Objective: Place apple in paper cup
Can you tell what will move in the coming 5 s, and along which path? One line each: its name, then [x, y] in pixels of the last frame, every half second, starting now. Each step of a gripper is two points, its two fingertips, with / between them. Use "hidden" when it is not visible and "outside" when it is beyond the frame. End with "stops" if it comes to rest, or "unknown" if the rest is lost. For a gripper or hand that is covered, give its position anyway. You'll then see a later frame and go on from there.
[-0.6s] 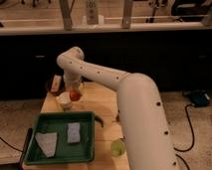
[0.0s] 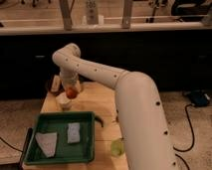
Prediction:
red apple: [72, 93] [69, 92] [67, 92] [63, 92] [65, 100] stops
robot's right gripper: [70, 92]/[69, 92] [67, 91]/[66, 91] [68, 92]/[61, 91] [73, 94]/[54, 89] [73, 94]/[52, 89] [74, 94]/[53, 89] [75, 95]/[54, 89] stops

